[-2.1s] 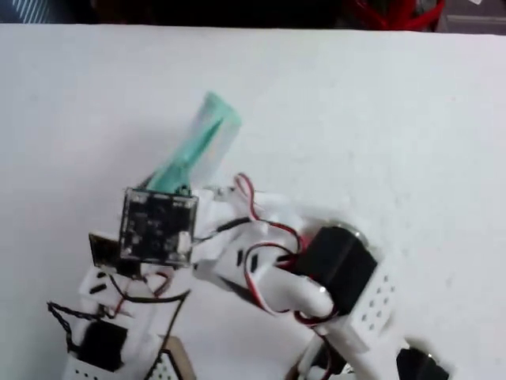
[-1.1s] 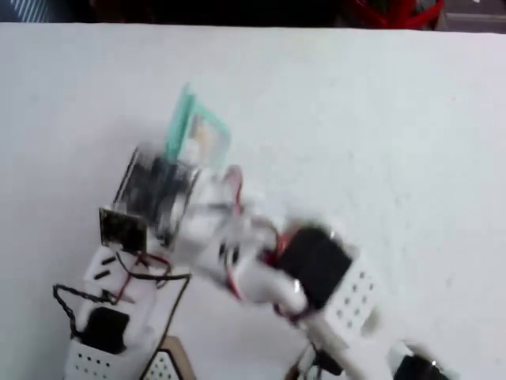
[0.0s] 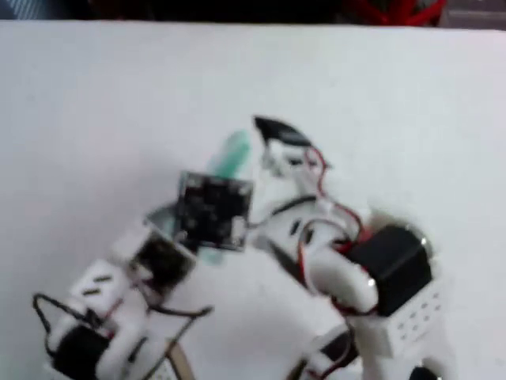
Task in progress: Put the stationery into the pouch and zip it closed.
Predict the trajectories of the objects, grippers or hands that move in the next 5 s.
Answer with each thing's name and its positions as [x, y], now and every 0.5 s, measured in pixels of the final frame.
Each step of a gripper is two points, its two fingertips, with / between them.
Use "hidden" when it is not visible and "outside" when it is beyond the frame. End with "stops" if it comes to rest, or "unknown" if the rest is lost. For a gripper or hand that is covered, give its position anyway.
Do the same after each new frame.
translucent teal-edged zipper pouch: [210, 193] [212, 200] [212, 206] [210, 212] [213, 217] [214, 218] [212, 221] [210, 224] [206, 224] [199, 222] [180, 218]
left gripper: [197, 199]/[202, 204] [198, 204]/[209, 216] [193, 206]/[214, 226] [164, 207]/[207, 233] [146, 209]/[202, 233] [145, 195]/[190, 217] [133, 180]/[160, 194] [121, 166]/[131, 171] [100, 158]/[106, 162] [82, 154]/[89, 158] [70, 154]/[78, 157]
right gripper: [212, 198]/[254, 116] [216, 212]/[247, 146] [218, 223]/[241, 170] [212, 216]/[231, 179] [201, 201]/[208, 189] [194, 203]/[200, 195] [209, 207]/[215, 200] [224, 211]/[230, 205] [225, 214]/[231, 208] [221, 216]/[227, 210] [200, 224]/[206, 218]

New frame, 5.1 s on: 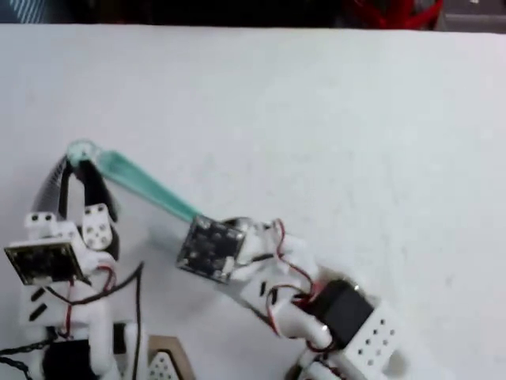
translucent teal-edged zipper pouch: [176, 218] [169, 214] [162, 214] [218, 183] [286, 155] [282, 146] [253, 176] [268, 184] [277, 175] [279, 172] [280, 172]
left gripper: [68, 154]/[76, 158] [73, 157]/[81, 158] [72, 157]/[80, 158] [79, 166]/[123, 157] [88, 171]/[124, 163] [100, 175]/[132, 167] [105, 176]/[137, 169] [108, 177]/[139, 169] [108, 177]/[139, 169] [107, 175]/[139, 167] [127, 178]/[150, 173]
right gripper: [195, 226]/[201, 219] [191, 223]/[198, 217] [164, 230]/[173, 218] [222, 179]/[233, 168] [271, 132]/[281, 124] [260, 129]/[268, 121] [210, 187]/[214, 174] [227, 209]/[232, 198] [240, 203]/[246, 188] [252, 187]/[258, 172] [292, 174]/[299, 162]

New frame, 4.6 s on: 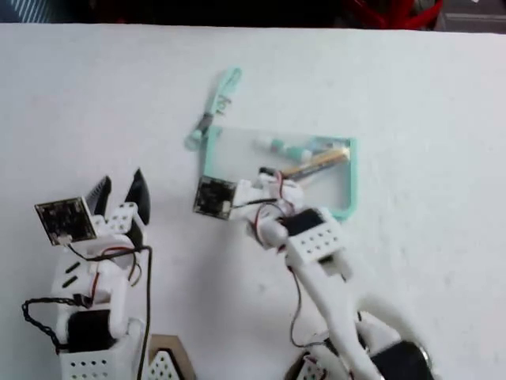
translucent teal-edged zipper pouch: [280, 172] [280, 172] [280, 172] [265, 173] [254, 174] stops
left gripper: [107, 175]/[139, 167] [132, 179]/[153, 175] [156, 182]/[166, 183] [161, 181]/[168, 183] [157, 177]/[164, 178] [147, 170]/[154, 171] [139, 164]/[146, 165] [92, 173]/[107, 173] [26, 186]/[49, 185] outside outside
right gripper: [254, 184]/[261, 169] [302, 172]/[308, 160] [350, 160]/[355, 152] [349, 159]/[354, 152] [338, 160]/[344, 154] [332, 159]/[338, 154] [327, 158]/[333, 154] [347, 174]/[355, 174] [393, 260]/[402, 258] [402, 327]/[411, 324] [373, 277]/[381, 275]

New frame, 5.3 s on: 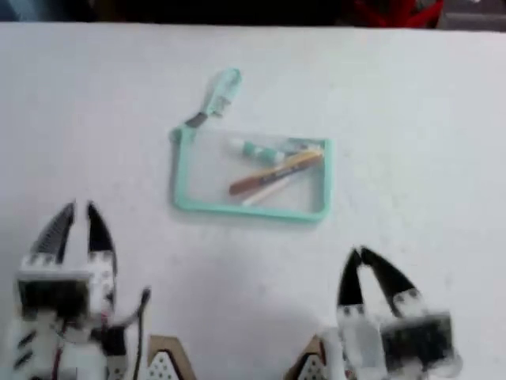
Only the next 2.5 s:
left gripper: [74, 201]/[90, 200] [97, 223]/[110, 223] [119, 245]/[130, 246] [133, 258]/[142, 260] stops
right gripper: [355, 248]/[362, 246] [338, 255]/[345, 252] [321, 262]/[327, 258] [311, 266]/[317, 261] stops

